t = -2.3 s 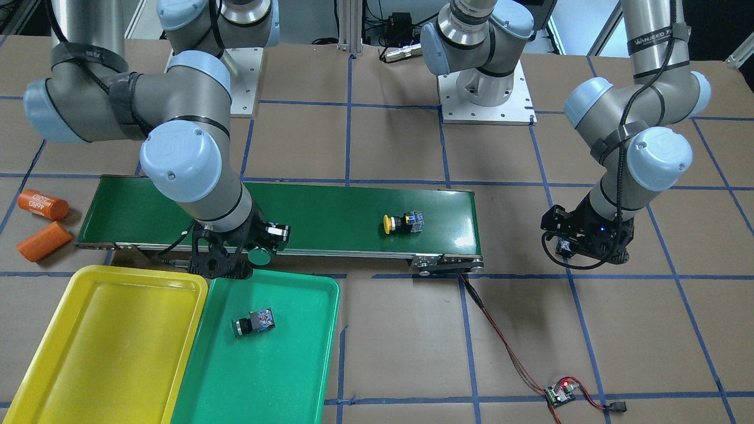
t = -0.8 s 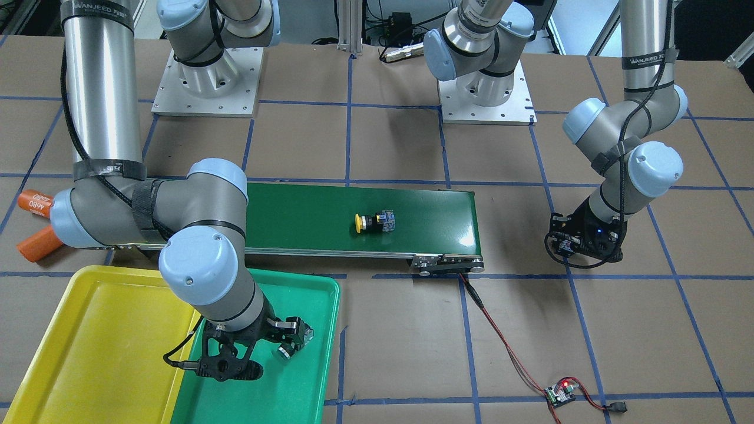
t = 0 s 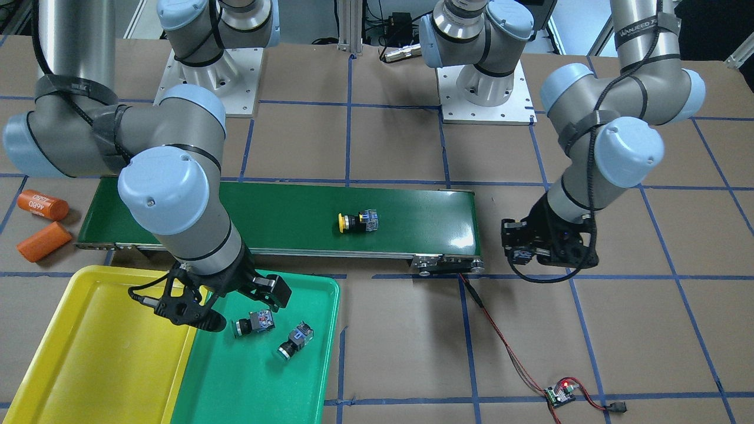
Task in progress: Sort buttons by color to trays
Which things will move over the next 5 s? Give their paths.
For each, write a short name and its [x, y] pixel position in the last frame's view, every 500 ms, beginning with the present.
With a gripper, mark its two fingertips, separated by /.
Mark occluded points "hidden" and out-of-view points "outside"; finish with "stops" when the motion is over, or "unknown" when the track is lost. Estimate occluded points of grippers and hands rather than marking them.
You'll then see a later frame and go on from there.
yellow-capped push button: [358, 221] [348, 221] [339, 220] [329, 220] [320, 219] [307, 222] [289, 229] [271, 236] [240, 251] [186, 279] [131, 307]
yellow-capped push button: [520, 249] [486, 240] [452, 231] [429, 226] [418, 224] [408, 224] [399, 223] [390, 223] [381, 222] [371, 222] [362, 221]
robot's left gripper: [528, 255]/[509, 253] [459, 242]/[441, 241] [451, 228]/[419, 227] [471, 206]/[424, 204] [532, 158]/[479, 151] [564, 147]/[506, 144] [557, 151]/[497, 147] [569, 147]/[511, 145] stops
robot's right gripper: [274, 306]/[226, 293] [266, 265]/[226, 242] [265, 242]/[239, 208] [275, 234]/[260, 196] [300, 231]/[287, 193] [309, 234]/[296, 196] [311, 236]/[300, 206] [294, 233]/[288, 220] [239, 254]/[229, 241] [166, 283]/[153, 273] [138, 308]/[123, 300]

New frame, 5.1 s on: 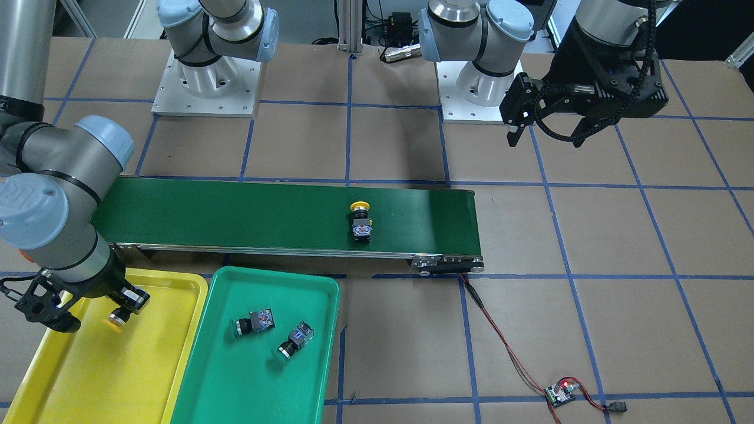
yellow-capped push button: [123, 312] [130, 316] [137, 319] stops
yellow-capped push button: [360, 221] [351, 221] [342, 220] [332, 220] [323, 220] [314, 220] [305, 220] [295, 219] hidden hidden hidden
robot's right gripper: [138, 309]/[121, 300] [144, 308]/[104, 287] [157, 258]/[113, 240] [171, 184]/[121, 172] [194, 179]/[142, 171] [237, 205]/[185, 203] [279, 226]/[231, 228] [299, 228]/[253, 233] [304, 229]/[261, 234] [291, 229]/[272, 230] [263, 232]/[241, 232]

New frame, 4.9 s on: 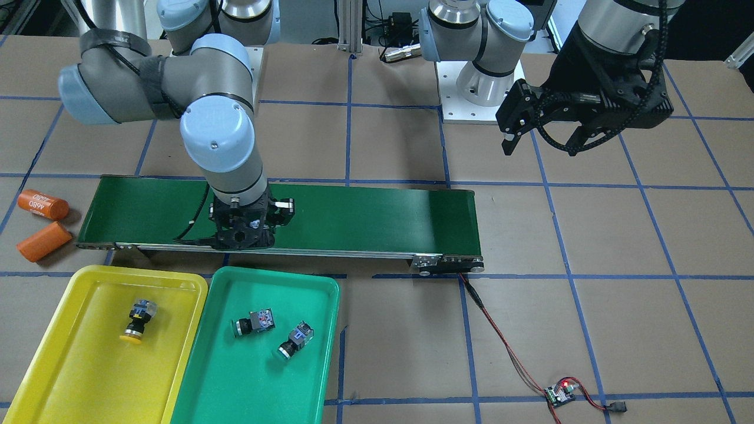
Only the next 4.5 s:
yellow-capped push button: hidden [187, 267] [176, 306] [166, 343] stops
robot's left gripper: [565, 152]/[507, 151] [566, 156]/[508, 157] [564, 152]/[507, 153] [562, 148]/[505, 149] [564, 146]/[507, 147] [567, 146]/[510, 148] [567, 148]/[510, 151] [567, 153]/[510, 155] [569, 148]/[512, 150] [585, 159]/[527, 163]
robot's right gripper: [269, 230]/[249, 231] [200, 274]/[176, 274] [170, 330]/[147, 330] [171, 337]/[130, 335] [182, 232]/[124, 230] [205, 106]/[148, 106] [216, 110]/[162, 110] [210, 118]/[154, 117] [209, 111]/[153, 110] [210, 112]/[154, 111]

